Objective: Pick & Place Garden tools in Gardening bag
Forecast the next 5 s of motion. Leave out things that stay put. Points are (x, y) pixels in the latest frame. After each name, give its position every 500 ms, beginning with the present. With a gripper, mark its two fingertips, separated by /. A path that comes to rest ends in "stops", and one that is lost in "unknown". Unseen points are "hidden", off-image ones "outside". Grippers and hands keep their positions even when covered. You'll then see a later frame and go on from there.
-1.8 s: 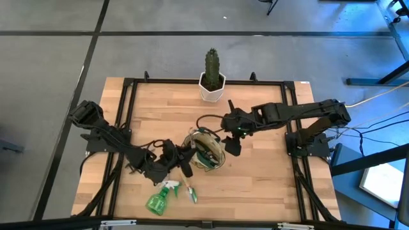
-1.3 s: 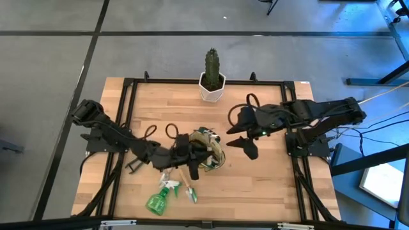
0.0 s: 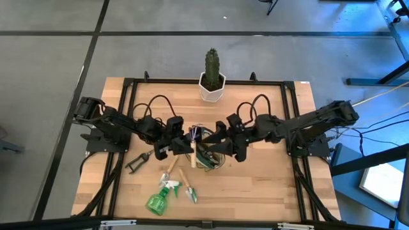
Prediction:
small hand rake with wooden handle: (194, 146) (201, 150) (203, 151) (203, 151) (203, 151) (203, 151) (208, 148) (215, 146) (213, 148) (210, 151) (208, 150)
robot's left gripper: (197, 149)/(194, 151) (205, 155)/(202, 156) (207, 155)/(204, 156) (207, 155)/(204, 156) (206, 156)/(203, 157) (211, 158)/(205, 159) (216, 167)/(214, 168) (206, 145)/(206, 149) (206, 135)/(207, 140) stops
robot's right gripper: (208, 149)/(203, 142) (202, 152)/(197, 143) (202, 153)/(198, 145) (202, 154)/(199, 148) (201, 153)/(200, 150) (200, 151)/(199, 149) (205, 144)/(205, 142) (213, 142)/(213, 140) (212, 144)/(213, 142) (206, 148)/(207, 146) (204, 148)/(206, 146)

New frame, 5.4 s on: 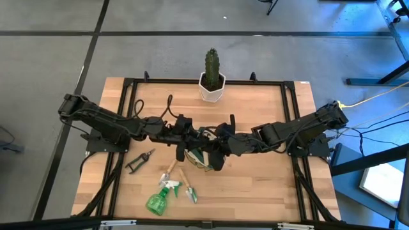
small hand rake with wooden handle: (206, 149) (205, 149) (202, 148) (194, 155) (187, 157) (188, 148) (188, 146) (188, 147) (188, 147) (187, 146) (186, 144)
robot's left gripper: (210, 140)/(209, 143) (211, 140)/(211, 141) (208, 139)/(208, 140) (197, 160)/(197, 160) (197, 157)/(197, 157) (196, 147)/(196, 147) (197, 142)/(197, 143) (197, 142)/(197, 142) (196, 145)/(196, 146) (197, 141)/(197, 142) (193, 139)/(193, 139)
robot's right gripper: (202, 147)/(203, 145) (202, 146)/(203, 144) (207, 159)/(210, 151) (217, 172)/(219, 161) (219, 173)/(222, 163) (221, 176)/(222, 167) (219, 169)/(220, 161) (217, 167)/(218, 158) stops

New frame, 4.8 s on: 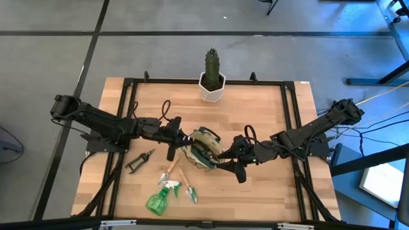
robot's right gripper: (216, 166)/(217, 157) (216, 162)/(218, 154) (205, 151)/(207, 144) (200, 152)/(203, 146) (196, 156)/(199, 147) (193, 155)/(196, 147) (193, 157)/(195, 151) (193, 156)/(195, 151) (195, 153)/(197, 150) (196, 153)/(196, 152) (198, 149)/(198, 149)

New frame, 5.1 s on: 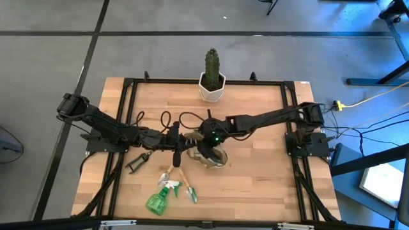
robot's left gripper: (198, 144)/(198, 144) (198, 136)/(198, 136) (198, 136)/(198, 136) (196, 142)/(196, 143) (194, 145)/(194, 145) (194, 142)/(195, 146) (194, 147)/(194, 150) stops

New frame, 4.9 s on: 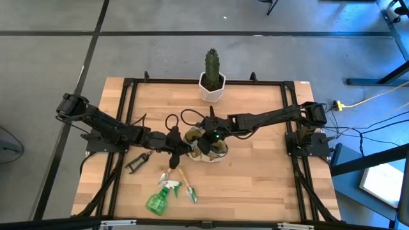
small hand rake with wooden handle: (190, 150) (191, 150) (191, 150) (191, 149) (190, 149) (190, 149) (190, 149) (190, 149) (191, 149) (192, 147) (194, 142)
robot's left gripper: (193, 149)/(193, 151) (191, 150)/(191, 154) (187, 153)/(188, 157) (183, 153)/(183, 157) (181, 152)/(182, 156) (183, 158)/(184, 161) (186, 157)/(187, 158) (190, 159)/(191, 160) (185, 156)/(185, 156) (186, 146)/(187, 146) (188, 139)/(188, 139)
robot's right gripper: (199, 140)/(199, 140) (199, 141)/(199, 141) (199, 142)/(199, 142) (199, 145)/(202, 140) (211, 140)/(213, 134) (238, 162)/(238, 155) (250, 179)/(248, 172) (244, 165)/(243, 160) (234, 146)/(234, 141) (225, 149)/(225, 145) (225, 155)/(225, 150)

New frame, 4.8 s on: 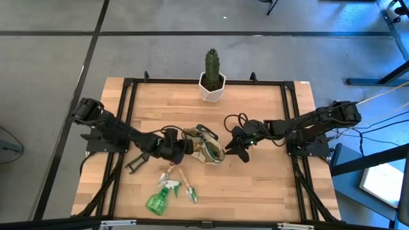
small hand rake with wooden handle: (194, 145) (194, 139) (195, 135) stops
robot's left gripper: (188, 143)/(188, 143) (188, 135)/(189, 135) (195, 127)/(195, 127) (193, 119)/(193, 119) (192, 128)/(193, 128) (192, 147)/(192, 147) (195, 145)/(195, 146) (199, 142)/(199, 142) (200, 138)/(200, 139) (202, 149)/(202, 149) (196, 174)/(196, 174)
robot's right gripper: (225, 154)/(225, 149) (225, 154)/(225, 149) (225, 154)/(225, 149) (227, 155)/(226, 151) (227, 157)/(227, 153) (229, 161)/(228, 158) (236, 168)/(233, 166) (255, 162)/(249, 160) (261, 161)/(255, 156) (257, 149)/(255, 143) (254, 154)/(251, 148)

